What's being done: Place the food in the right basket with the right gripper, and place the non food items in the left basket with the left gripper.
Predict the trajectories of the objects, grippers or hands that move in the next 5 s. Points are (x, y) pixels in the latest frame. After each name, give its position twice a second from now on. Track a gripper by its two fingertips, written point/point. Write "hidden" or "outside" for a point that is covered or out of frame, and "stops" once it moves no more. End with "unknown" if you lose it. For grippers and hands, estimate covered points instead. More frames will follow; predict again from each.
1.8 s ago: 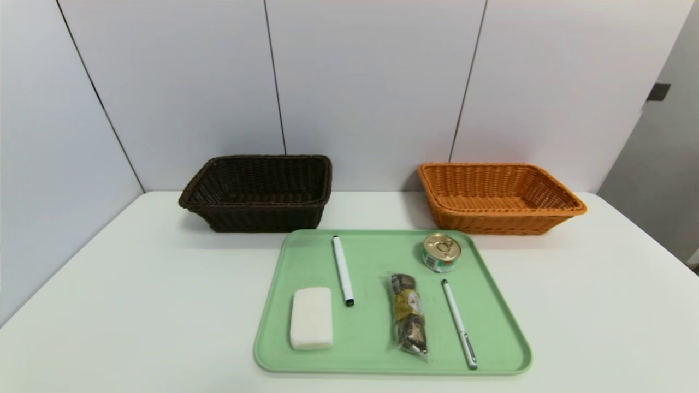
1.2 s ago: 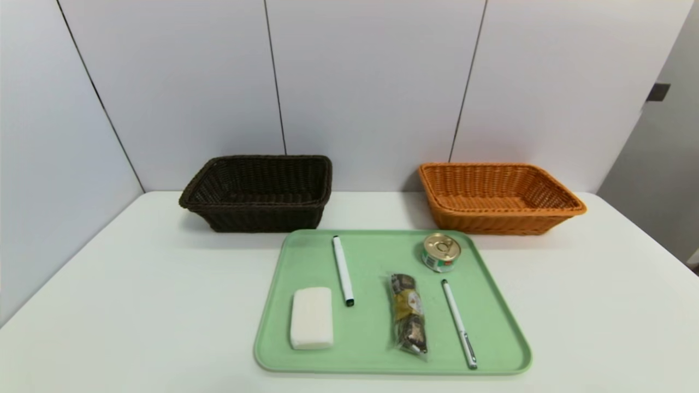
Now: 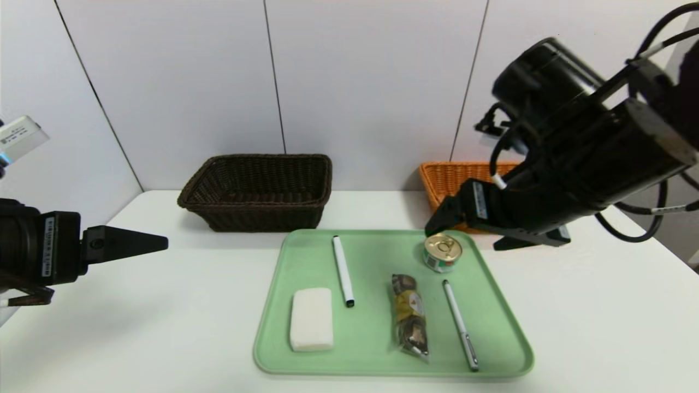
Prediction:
wrapped chocolate pack: (408, 314) (408, 314) (408, 314) (408, 314) (412, 308) (433, 264) (475, 183) (500, 144) (490, 188) (499, 195) (499, 195)
robot's left gripper: (95, 252)/(161, 241) (124, 259)/(193, 247) (126, 261)/(194, 250) (120, 264)/(189, 252) (111, 270)/(181, 259) (99, 273)/(171, 262) (92, 273)/(164, 261) (92, 272)/(163, 260) (97, 273)/(168, 262) (101, 275)/(172, 264) (105, 279)/(176, 267)
robot's right gripper: (431, 235)/(497, 247) (390, 301)/(457, 303) (375, 309)/(437, 310) (389, 311)/(422, 311) (404, 308)/(410, 308) (404, 248)/(410, 248) (481, 115)/(485, 118) (502, 131)/(505, 134) (480, 159)/(502, 171) (487, 120)/(523, 139) (487, 194)/(549, 212)

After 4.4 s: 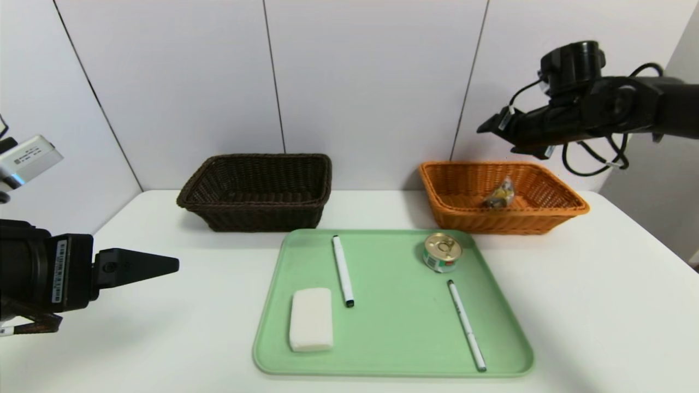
white and silver pen: (466, 325) (466, 325) (466, 325) (466, 325) (466, 325) (466, 325) (465, 325) (463, 324) (451, 307) (409, 287) (360, 221)
robot's left gripper: (101, 275)/(171, 263) (105, 278)/(175, 267) (107, 281)/(177, 270) (108, 281)/(178, 270) (109, 283)/(178, 271) (108, 284)/(177, 273) (106, 285)/(176, 274) (102, 286)/(172, 275) (100, 286)/(170, 275) (94, 287)/(165, 276) (94, 289)/(165, 279)
robot's right gripper: (484, 130)/(516, 147) (487, 163)/(544, 183) (465, 284)/(536, 291) (444, 312)/(511, 313) (428, 308)/(490, 308) (431, 317)/(493, 316) (441, 319)/(483, 318) (461, 319)/(464, 319) (451, 301)/(454, 301) (411, 292)/(414, 292) (337, 181)/(339, 182)

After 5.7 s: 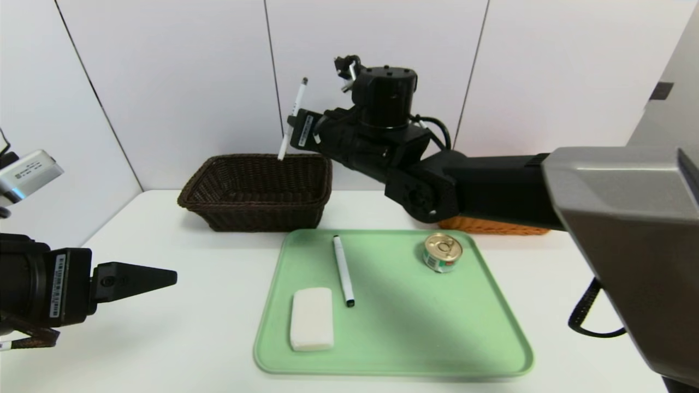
white and silver pen: (293, 119) hidden hidden hidden hidden (304, 202) stops
robot's left gripper: (98, 287)/(169, 276) (102, 286)/(172, 276) (105, 291)/(175, 281) (104, 291)/(174, 281) (104, 288)/(174, 278) (109, 280)/(178, 270) (115, 275)/(182, 265) (120, 272)/(186, 262) stops
robot's right gripper: (293, 118)/(295, 118) (307, 149)/(308, 149) (306, 159)/(318, 158) (301, 141)/(331, 139) (336, 65)/(384, 73) (437, 172)/(497, 182) (463, 260)/(519, 254) (463, 261)/(516, 256) (454, 262)/(504, 255) (441, 277)/(489, 262) (433, 281)/(480, 266)

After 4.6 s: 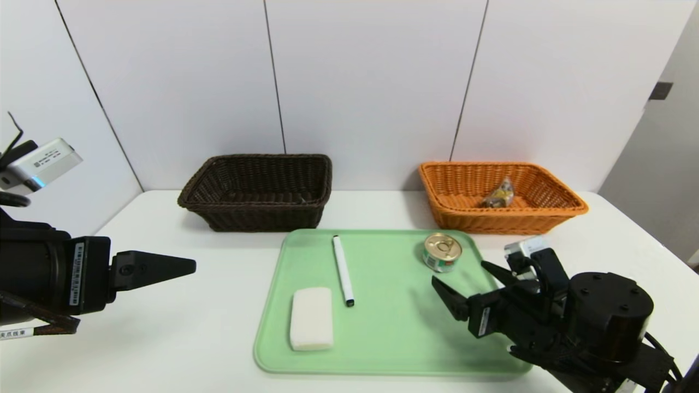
small tin can: (441, 252) (441, 252) (441, 252) (441, 252) (441, 252) (441, 252) (442, 252) (443, 252) (444, 253) (445, 250) (462, 167)
robot's right gripper: (439, 282)/(487, 267) (432, 280)/(479, 265) (426, 268)/(472, 255) (422, 264)/(466, 252) (419, 255)/(461, 245) (418, 251)/(460, 242) (418, 249)/(459, 240) (427, 249)/(452, 244) (425, 247)/(451, 240) (414, 254)/(442, 242) (433, 152)/(464, 147)

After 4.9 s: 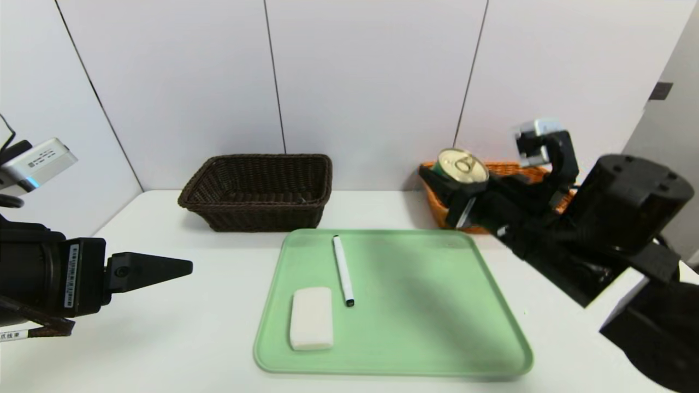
small tin can: (460, 172) (480, 135) (477, 161) (472, 179) (469, 190) stops
robot's left gripper: (118, 274)/(185, 266) (118, 273)/(184, 265) (118, 273)/(185, 264) (120, 274)/(186, 265) (122, 272)/(189, 264) (117, 241)/(184, 229) (152, 244)/(231, 228) (253, 263)/(326, 260) (283, 295)/(351, 300) (282, 306)/(348, 310) (278, 315)/(343, 318)
robot's right gripper: (427, 172)/(457, 166) (462, 121)/(490, 120) (461, 161)/(486, 160) (458, 182)/(481, 182) (453, 180)/(485, 179) (470, 149)/(512, 148) (547, 215)/(607, 216) (567, 231)/(632, 233) (571, 265)/(638, 267) (572, 269)/(639, 271) (567, 269)/(633, 271)

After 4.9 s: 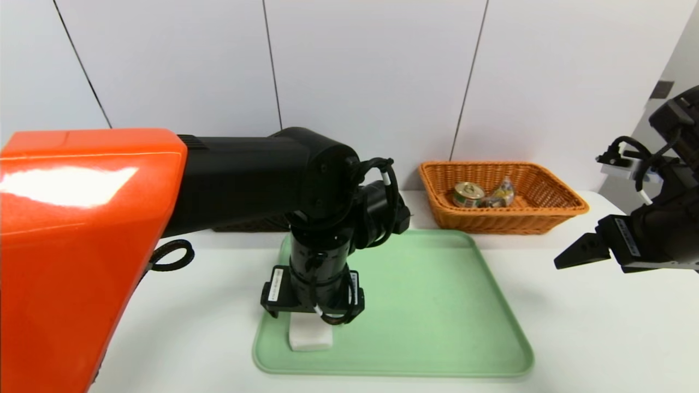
white soap bar: (311, 319) (311, 319) (311, 319) (311, 319) (311, 319) (311, 319) (309, 318) (315, 296) (285, 239) (255, 181) (233, 139)
robot's left gripper: (279, 313)/(344, 316) (276, 317)/(340, 316) (278, 317)/(341, 315) (278, 316)/(340, 311) (280, 316)/(340, 307) (285, 321)/(331, 316) (291, 321)/(326, 317) (302, 298)/(337, 295) (304, 252)/(341, 245) (245, 171)/(276, 159) (225, 148)/(251, 137)
robot's right gripper: (567, 268)/(633, 270) (566, 270)/(632, 272) (568, 273)/(634, 275) (570, 274)/(636, 276) (569, 277)/(635, 279) (569, 277)/(635, 279) (572, 279)/(638, 280) (575, 283)/(642, 284) stops

